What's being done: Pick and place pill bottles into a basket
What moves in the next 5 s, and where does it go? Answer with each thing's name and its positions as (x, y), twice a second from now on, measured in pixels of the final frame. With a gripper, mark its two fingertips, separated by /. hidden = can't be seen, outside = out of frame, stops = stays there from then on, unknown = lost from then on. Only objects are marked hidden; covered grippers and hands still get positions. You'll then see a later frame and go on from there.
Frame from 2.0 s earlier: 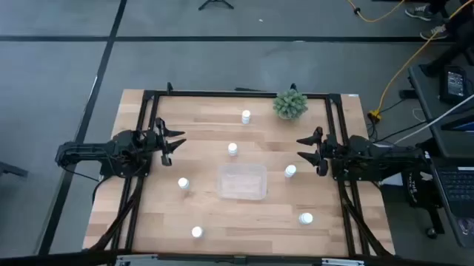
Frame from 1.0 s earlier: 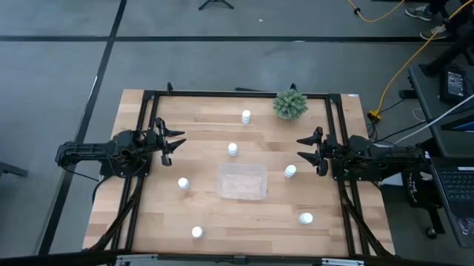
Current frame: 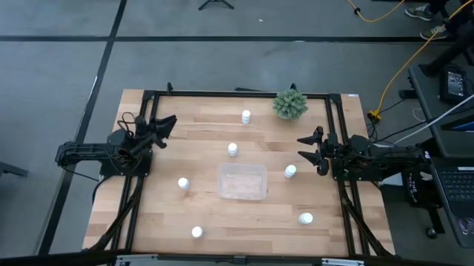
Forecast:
robot's left gripper: (176, 116)/(177, 119) (172, 112)/(174, 114) (173, 113)/(173, 116) (160, 107)/(157, 114) (205, 109)/(208, 118) (207, 96)/(213, 109) stops
robot's right gripper: (298, 152)/(298, 140) (305, 147)/(303, 135) (312, 132)/(310, 123) (306, 123)/(308, 112) (301, 116)/(305, 104) (301, 150)/(309, 139) (293, 163)/(303, 154) (289, 169)/(300, 161) (287, 170)/(297, 161) (286, 174)/(296, 164) (287, 174)/(295, 166)

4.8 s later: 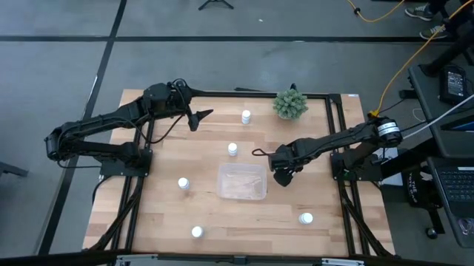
robot's left gripper: (206, 93)/(213, 109) (206, 93)/(213, 109) (206, 93)/(213, 109) (209, 96)/(215, 113) (207, 96)/(213, 114) (207, 97)/(213, 114) (207, 97)/(213, 115) (208, 98)/(213, 116) (208, 98)/(213, 117) (208, 99)/(212, 117) (223, 113)/(222, 131)
robot's right gripper: (286, 175)/(295, 165) (289, 174)/(293, 169) (285, 172)/(289, 167) (274, 161)/(278, 155) (261, 173)/(264, 167) (256, 183)/(259, 176) (255, 185)/(258, 179) (255, 182)/(258, 175) (254, 186)/(260, 175) (249, 159)/(257, 147) (284, 126)/(295, 115)

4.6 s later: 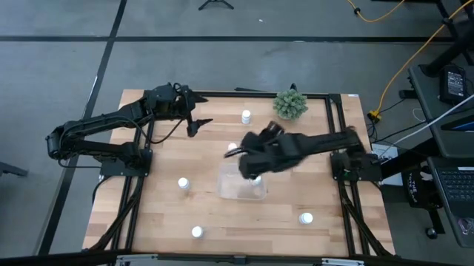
white pill bottle: (246, 117) (246, 117) (246, 117) (246, 117) (246, 117) (246, 117) (246, 117) (245, 117) (247, 124) (249, 135) (251, 146)
robot's left gripper: (209, 102)/(213, 120) (228, 111)/(228, 128) (244, 101)/(247, 115) (243, 106)/(248, 118) (243, 108)/(249, 119) (245, 111)/(251, 121) (246, 112)/(252, 121) (247, 113)/(250, 118) (250, 112)/(252, 117) (266, 113)/(268, 120) (253, 141)/(255, 149)
robot's right gripper: (249, 148)/(257, 135) (292, 125)/(303, 115) (290, 128)/(299, 115) (297, 122)/(305, 109) (300, 120)/(309, 107) (300, 120)/(308, 107) (299, 121)/(307, 107) (299, 121)/(307, 107) (299, 121)/(307, 107) (305, 114)/(314, 101) (326, 102)/(336, 90)

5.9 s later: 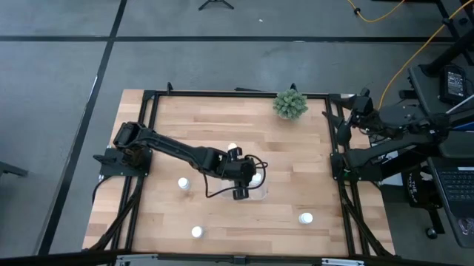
robot's left gripper: (250, 171)/(251, 179) (248, 167)/(250, 174) (248, 169)/(250, 176) (247, 170)/(250, 177) (247, 171)/(249, 179) (241, 169)/(245, 182) (237, 145)/(242, 159) (231, 132)/(239, 144) (229, 139)/(237, 153) (232, 144)/(238, 155) (235, 148)/(238, 153)

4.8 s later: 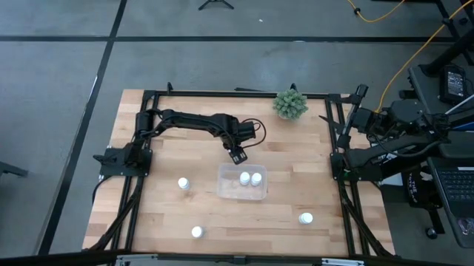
white pill bottle: (233, 149) hidden hidden hidden hidden hidden hidden (231, 177) stops
robot's left gripper: (234, 147)/(237, 153) (245, 137)/(248, 143) (247, 142)/(251, 148) (232, 164)/(236, 171) (231, 176)/(234, 183) (232, 171)/(235, 178) (229, 167)/(237, 179) (216, 154)/(225, 167) (172, 168)/(184, 179) (170, 182)/(182, 192) (176, 173)/(188, 186)
robot's right gripper: (318, 116)/(324, 99) (318, 116)/(324, 99) (324, 114)/(330, 98) (326, 111)/(333, 94) (327, 110)/(334, 93) (327, 110)/(334, 93) (327, 110)/(334, 93) (326, 112)/(332, 95) (325, 112)/(332, 96) (322, 114)/(327, 98) (312, 119)/(318, 103)

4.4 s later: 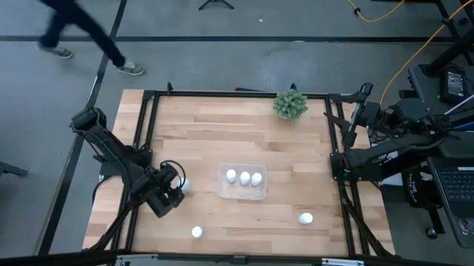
white pill bottle: (184, 183) hidden hidden hidden hidden (210, 175) (231, 163) (234, 176) (231, 182) (229, 185) (228, 187)
robot's left gripper: (169, 181)/(180, 191) (175, 174)/(188, 186) (179, 174)/(191, 186) (177, 177)/(188, 187) (183, 182)/(189, 187) (211, 171)/(214, 178) (233, 162)/(233, 170) (233, 178)/(232, 186) (227, 180)/(227, 189) (230, 183)/(230, 191) (228, 186)/(227, 194)
robot's right gripper: (323, 113)/(329, 97) (314, 118)/(319, 102) (311, 120)/(317, 104) (311, 120)/(317, 104) (311, 120)/(317, 104) (311, 120)/(317, 104) (311, 121)/(316, 104) (312, 124)/(316, 109) stops

